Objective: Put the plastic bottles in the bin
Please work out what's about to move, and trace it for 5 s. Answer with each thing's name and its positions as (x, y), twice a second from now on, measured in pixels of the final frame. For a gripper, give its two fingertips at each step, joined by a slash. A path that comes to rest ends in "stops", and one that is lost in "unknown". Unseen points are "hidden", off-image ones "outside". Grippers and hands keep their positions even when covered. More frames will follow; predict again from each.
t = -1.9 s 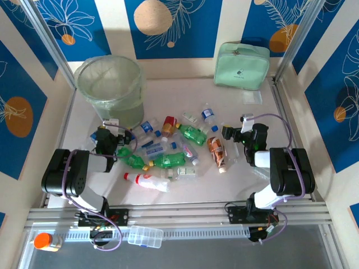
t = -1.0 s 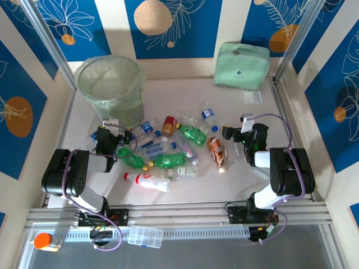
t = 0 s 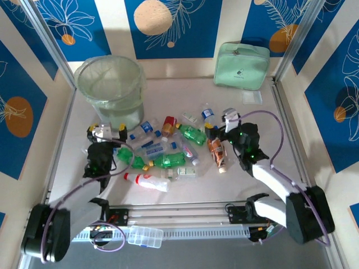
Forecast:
clear bottle with white label: (230, 145) hidden (230, 145) (230, 145) (230, 145) (233, 145) (235, 137) (223, 120) (204, 118) (197, 119) (191, 118)
robot's left gripper: (98, 124)/(120, 124) (101, 134)/(119, 128) (116, 157)/(132, 149) (125, 159)/(142, 154) (128, 159)/(143, 157) (130, 158)/(145, 156) (132, 157)/(147, 156) (144, 155)/(160, 159) (173, 142)/(185, 149) (195, 128)/(195, 129) (195, 128)/(194, 130)
robot's right gripper: (208, 123)/(226, 114) (175, 147)/(191, 128) (204, 147)/(225, 145) (224, 137)/(241, 140) (226, 137)/(242, 138) (225, 142)/(240, 142) (233, 137)/(243, 138) (226, 118)/(235, 121) (201, 113)/(205, 114) (198, 111)/(199, 112) (192, 116)/(193, 117)

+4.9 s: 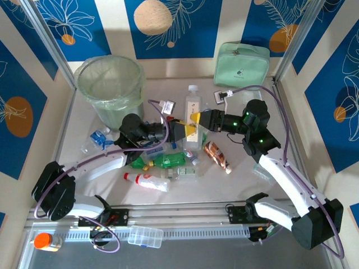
clear bottle with white label: (192, 119) (186, 116) (153, 89) (109, 53) (106, 67) hidden hidden hidden hidden hidden hidden
robot's left gripper: (196, 127)/(194, 129) (194, 130)/(194, 132) (165, 101)/(169, 102) (118, 69)/(127, 64) (110, 79)/(118, 72) (112, 93)/(118, 86) (117, 102)/(125, 92) (117, 102)/(125, 91) (103, 84)/(114, 70) (123, 114)/(138, 109) (124, 145)/(138, 144)
robot's right gripper: (192, 116)/(193, 116) (192, 117)/(194, 118) (209, 114)/(216, 113) (208, 121)/(217, 121) (207, 122)/(217, 123) (205, 123)/(217, 125) (206, 123)/(219, 127) (207, 124)/(220, 127) (207, 123)/(221, 125) (202, 135)/(217, 134) (184, 173)/(197, 162)

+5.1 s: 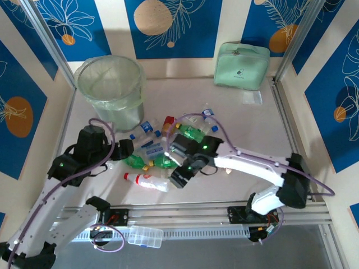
white bottle with red cap: (148, 181) (148, 181) (148, 184) (146, 183) (148, 173) (153, 159) (161, 147) (164, 143) (163, 139) stops
robot's left gripper: (115, 145)/(131, 144) (92, 144)/(110, 141) (92, 144)/(110, 141) (94, 145)/(112, 142) (99, 145)/(116, 143) (127, 143)/(140, 145) (145, 138)/(154, 141) (149, 133)/(156, 137) (153, 136)/(160, 137) (161, 134)/(162, 137) (163, 136)/(165, 139)
robot's right gripper: (178, 181)/(188, 168) (155, 188)/(161, 174) (154, 190)/(158, 177) (154, 189)/(157, 180) (157, 185)/(160, 178) (159, 169)/(162, 163) (162, 158)/(166, 153) (165, 154)/(169, 150) (166, 147)/(170, 143) (164, 150)/(167, 147) (164, 150)/(168, 145)

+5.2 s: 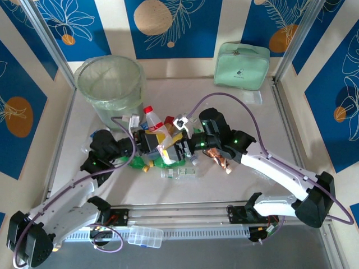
white bottle with red cap: (161, 136) (146, 117) (117, 85) (110, 70) (109, 79) (112, 89) (114, 100) hidden hidden hidden hidden
robot's left gripper: (163, 133)/(164, 136) (147, 118)/(152, 118) (112, 86)/(119, 83) (106, 71)/(112, 66) (110, 83)/(115, 78) (117, 93)/(122, 88) (118, 96)/(127, 85) (114, 83)/(122, 71) (127, 101)/(140, 94) (117, 138)/(133, 135) (119, 164)/(132, 155)
robot's right gripper: (164, 151)/(171, 142) (178, 145)/(187, 136) (196, 134)/(209, 130) (197, 136)/(210, 132) (196, 137)/(210, 134) (193, 138)/(206, 135) (192, 137)/(205, 134) (190, 136)/(204, 132) (185, 146)/(196, 140) (187, 151)/(197, 145) (190, 154)/(200, 148)

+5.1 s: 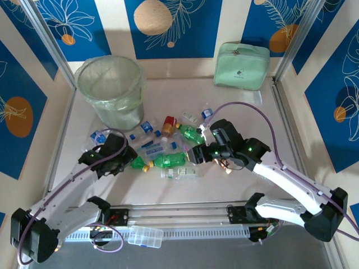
green bottle with yellow cap: (132, 159) (132, 159) (131, 161) (130, 162) (130, 160) (130, 147) (131, 134) (130, 115) (120, 79) (108, 73) (103, 83)
robot's left gripper: (120, 165)/(132, 155) (123, 163)/(133, 151) (125, 167)/(135, 155) (126, 166)/(133, 157) (126, 165)/(134, 156) (125, 152)/(133, 145) (125, 133)/(135, 130) (130, 111)/(140, 110) (112, 70)/(121, 64) (100, 78)/(110, 71) (95, 88)/(105, 83)
robot's right gripper: (190, 154)/(200, 148) (190, 153)/(201, 148) (190, 153)/(201, 148) (190, 152)/(201, 147) (190, 151)/(201, 146) (189, 148)/(200, 143) (190, 145)/(202, 140) (193, 142)/(204, 138) (195, 142)/(206, 138) (195, 146)/(206, 142) (194, 146)/(205, 142)

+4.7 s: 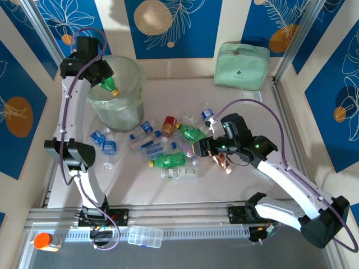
green bottle with yellow cap: (103, 77) (104, 87) (105, 94) (108, 99) hidden (109, 100) stops
robot's left gripper: (96, 79)/(106, 73) (96, 90)/(106, 86) (95, 97)/(108, 91) (95, 94)/(111, 87) (111, 91)/(129, 86) (128, 126)/(142, 125) (134, 147)/(147, 146) (136, 145)/(148, 144) (137, 145)/(149, 145) stops
robot's right gripper: (195, 146)/(205, 142) (194, 146)/(205, 142) (194, 146)/(205, 142) (194, 146)/(205, 142) (194, 147)/(205, 143) (193, 152)/(204, 148) (198, 158)/(210, 155) (206, 155)/(223, 151) (209, 154)/(225, 150) (211, 152)/(223, 149) (212, 147)/(223, 146)

